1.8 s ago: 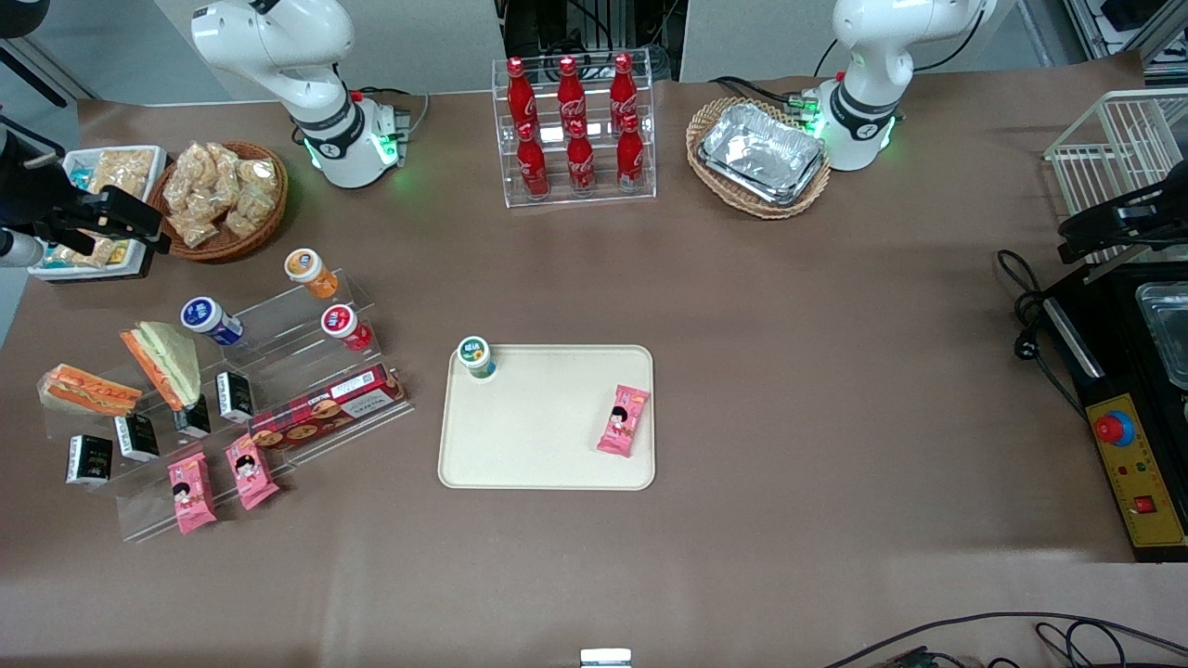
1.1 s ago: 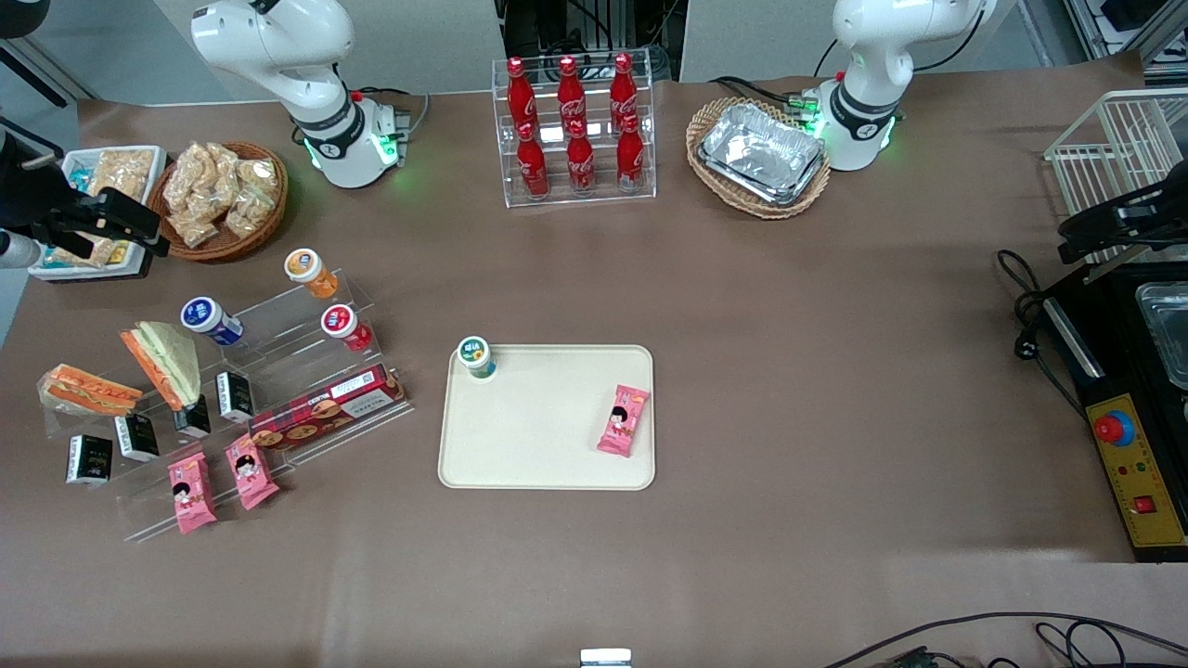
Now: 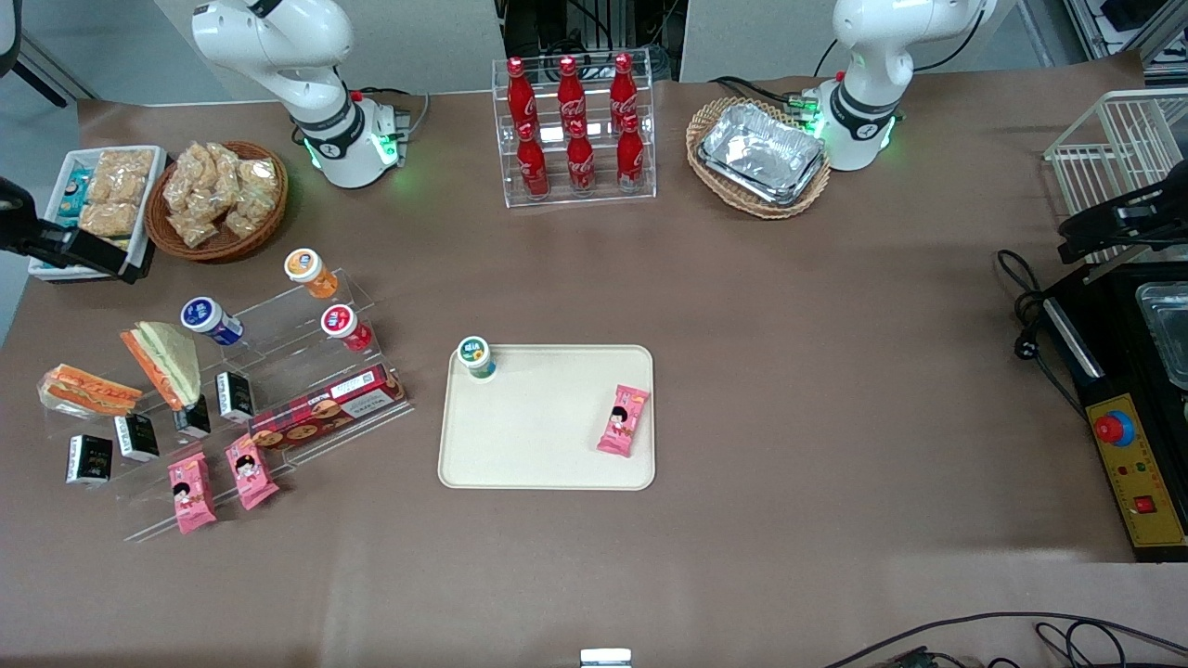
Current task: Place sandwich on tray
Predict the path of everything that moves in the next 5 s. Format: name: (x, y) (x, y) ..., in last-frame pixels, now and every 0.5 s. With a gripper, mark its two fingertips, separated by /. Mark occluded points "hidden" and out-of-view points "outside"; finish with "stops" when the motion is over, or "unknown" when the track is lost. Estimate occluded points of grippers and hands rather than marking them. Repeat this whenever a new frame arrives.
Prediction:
wrapped sandwich with orange filling: (89, 390) (89, 390) (89, 390) (89, 390) (89, 390) (89, 390) (89, 391) (86, 399) (71, 407) (76, 404) (186, 399)
left gripper: (136, 276)/(130, 262) (77, 305)/(72, 293) (34, 334)/(22, 284) (19, 371)/(22, 307) (9, 396)/(29, 332) (23, 412)/(52, 350) (38, 421)/(70, 363) (47, 421)/(71, 377) (34, 417)/(51, 385) (34, 414)/(50, 381) (147, 411)/(162, 376)

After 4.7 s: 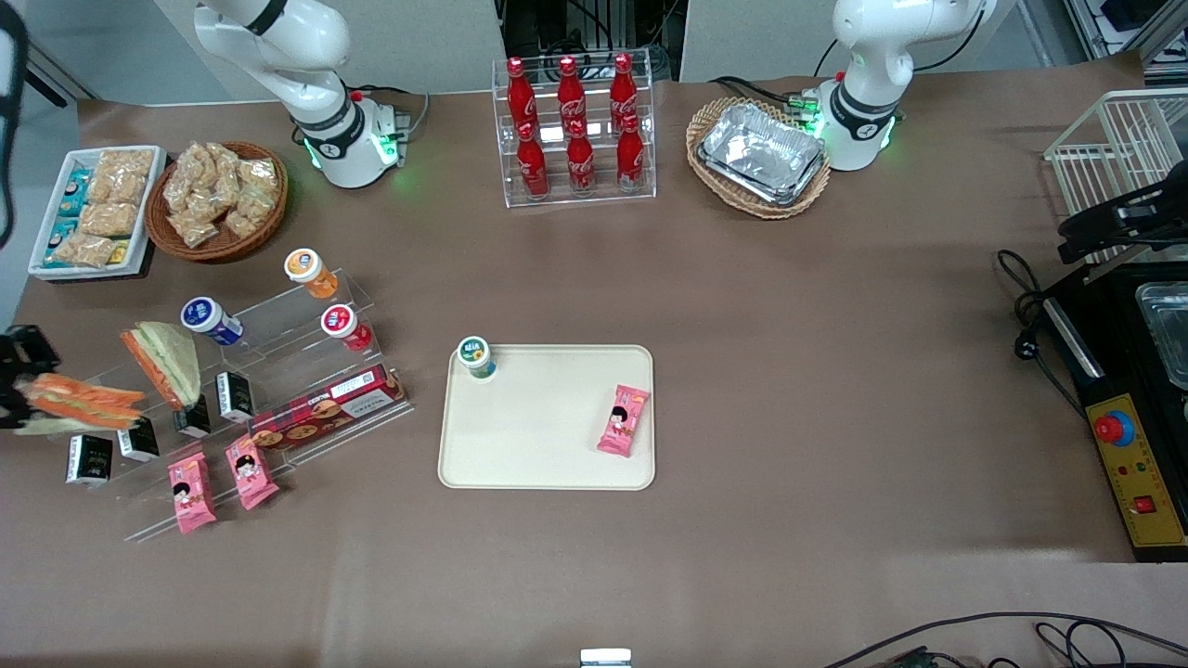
wrapped sandwich with orange filling: (82, 403) (234, 397) (386, 392) (488, 399) (537, 421) (548, 437) (547, 445) stops
left gripper: (37, 414)/(54, 379) (198, 409)/(212, 375) (359, 405)/(371, 372) (467, 412)/(476, 382) (521, 433)/(528, 404) (530, 451)/(535, 424) (534, 464)/(539, 431) (540, 476)/(544, 434) (535, 480)/(540, 431) (490, 459)/(499, 400) (381, 429)/(371, 363)

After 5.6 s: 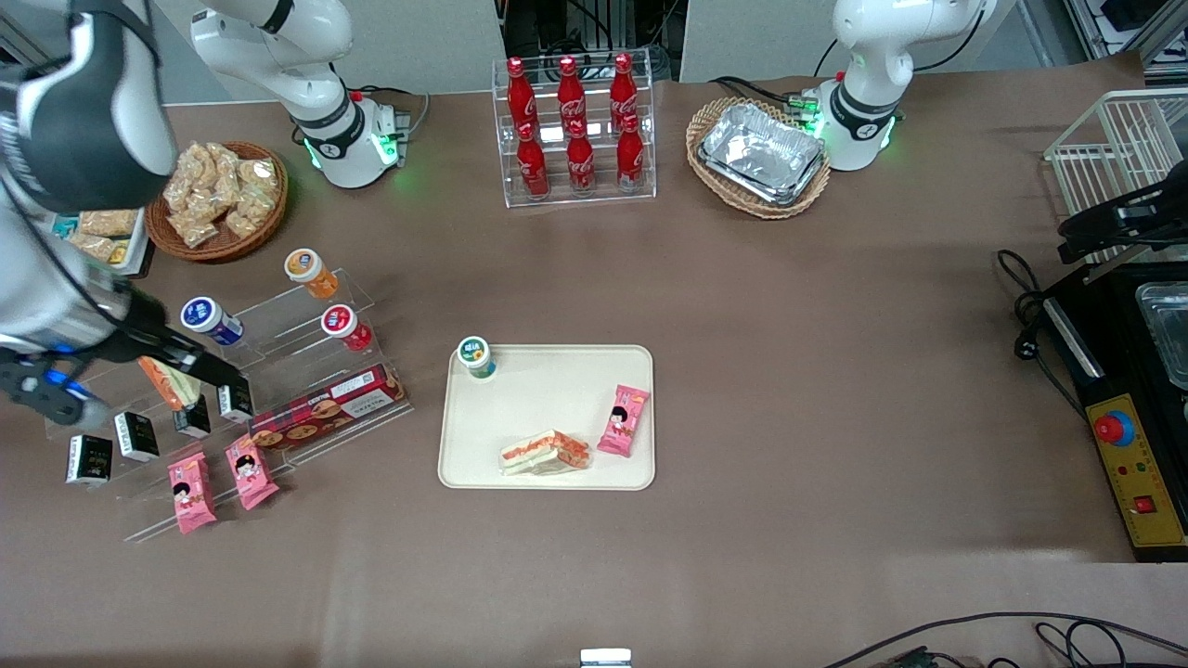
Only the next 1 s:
left gripper: (243, 384)/(232, 369) (151, 341)/(148, 324) (95, 310)/(89, 291)

